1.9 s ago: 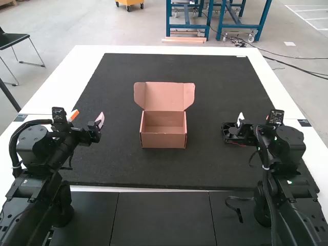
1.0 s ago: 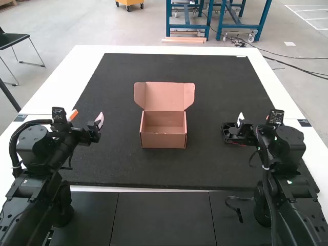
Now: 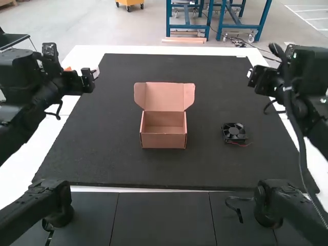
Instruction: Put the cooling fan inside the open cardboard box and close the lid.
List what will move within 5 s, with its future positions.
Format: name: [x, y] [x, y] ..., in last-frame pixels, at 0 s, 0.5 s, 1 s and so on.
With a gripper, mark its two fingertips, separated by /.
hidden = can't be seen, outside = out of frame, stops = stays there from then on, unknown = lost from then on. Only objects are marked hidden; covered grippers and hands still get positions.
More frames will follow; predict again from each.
black cooling fan: [234, 132] [234, 132] [234, 132] [234, 132] [234, 132] [234, 132] [234, 132] [234, 132] [234, 131] [235, 128] [236, 124]
robot's left gripper: [72, 71]/[97, 69] [111, 75]/[132, 79] [118, 90]/[140, 97] [116, 88]/[137, 98] [118, 87]/[139, 97] [118, 83]/[139, 94] [118, 81]/[139, 91] [118, 81]/[139, 91] [117, 81]/[138, 91] [116, 79]/[138, 89] [116, 89]/[137, 100]
robot's right gripper: [251, 73]/[278, 78] [261, 72]/[288, 80] [254, 102]/[278, 104] [248, 117]/[270, 118] [246, 125]/[267, 126] [245, 128]/[265, 129] [244, 128]/[264, 129] [241, 131]/[261, 132] [241, 133]/[261, 134] [246, 134]/[246, 134] [247, 127]/[247, 127]

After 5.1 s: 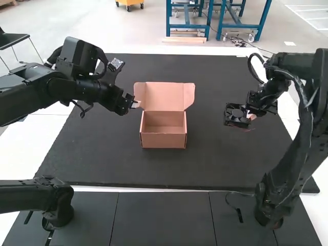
black cooling fan: [237, 115] [216, 117] [185, 126] [169, 128] [162, 124] [161, 118] [163, 117] [165, 121] [164, 126] [163, 131] [163, 131]
robot's left gripper: [116, 91]/[137, 102] [116, 95]/[137, 106] [116, 95]/[137, 106] [117, 93]/[137, 103] [117, 90]/[138, 101] [117, 89]/[138, 99] [115, 87]/[136, 97] [115, 86]/[136, 97] [115, 84]/[136, 94] [106, 80]/[129, 87] [97, 83]/[120, 88]
robot's right gripper: [248, 119]/[248, 119] [229, 119]/[229, 119] [198, 129]/[198, 129] [181, 136]/[181, 136] [174, 124]/[174, 124] [171, 120]/[171, 120] [174, 116]/[174, 116] [175, 121]/[175, 121] [171, 123]/[178, 123] [156, 99]/[171, 101] [184, 90]/[198, 86]

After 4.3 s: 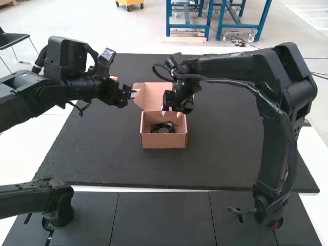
robot's left gripper: [114, 82]/[136, 91] [95, 83]/[119, 88] [100, 86]/[122, 90] [101, 86]/[123, 91] [102, 85]/[124, 90] [105, 85]/[127, 89] [110, 85]/[131, 89] [113, 86]/[134, 90] [115, 85]/[136, 89] [115, 86]/[136, 90] [114, 89]/[135, 92]
robot's right gripper: [164, 114]/[177, 115] [168, 97]/[182, 94] [189, 89]/[203, 86] [186, 93]/[201, 90] [184, 95]/[200, 92] [182, 93]/[198, 90] [186, 89]/[193, 88] [189, 88]/[191, 88] [189, 88]/[189, 88] stops

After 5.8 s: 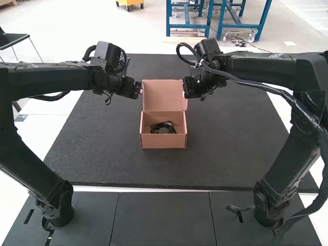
brown cardboard box: [163, 116] [163, 116] [163, 116] [163, 117] [163, 118] [163, 120] [163, 122] stops
robot's left gripper: [117, 86]/[138, 90] [115, 90]/[137, 94] [118, 97]/[139, 101] [118, 99]/[139, 103] [116, 102]/[138, 106] [117, 105]/[138, 109] [120, 107]/[140, 112] [117, 107]/[138, 112] [102, 100]/[125, 104] [115, 75]/[137, 78] [134, 80]/[156, 86]
robot's right gripper: [184, 95]/[184, 95] [183, 98]/[183, 98] [182, 102]/[182, 102] [182, 108]/[182, 108] [183, 114]/[183, 114] [184, 121]/[184, 121] [184, 123]/[184, 123] [182, 130]/[189, 129] [180, 125]/[197, 122] [195, 96]/[214, 91] [202, 102]/[223, 96]

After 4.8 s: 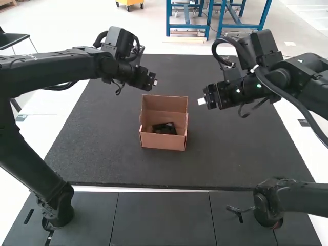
brown cardboard box: [163, 123] [163, 123] [163, 123] [163, 123] [163, 124] [163, 127] [163, 130] stops
robot's left gripper: [131, 77]/[153, 82] [134, 84]/[155, 90] [135, 89]/[156, 94] [137, 78]/[158, 83] [134, 90]/[154, 95] [132, 96]/[152, 102] [131, 107]/[151, 113] [131, 112]/[151, 118] [133, 118]/[152, 124] [133, 119]/[152, 125] [130, 100]/[150, 106]
robot's right gripper: [201, 102]/[221, 96] [202, 102]/[223, 96] [203, 104]/[223, 97] [203, 104]/[224, 98] [204, 106]/[224, 100] [203, 104]/[223, 98] [203, 105]/[223, 98] [207, 111]/[228, 104] [209, 113]/[230, 106] [210, 113]/[230, 106] [208, 107]/[229, 101]

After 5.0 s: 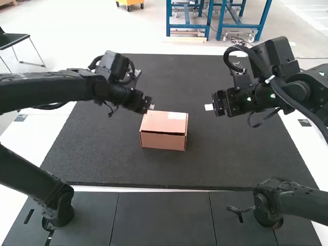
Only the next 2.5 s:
robot's left gripper: [130, 100]/[150, 106] [104, 69]/[129, 71] [69, 81]/[95, 81] [68, 98]/[94, 99] [76, 113]/[100, 114] [76, 115]/[101, 117]
robot's right gripper: [208, 107]/[229, 101] [214, 69]/[238, 68] [235, 69]/[262, 69] [241, 97]/[267, 97] [241, 114]/[264, 116] [243, 116]/[266, 120]

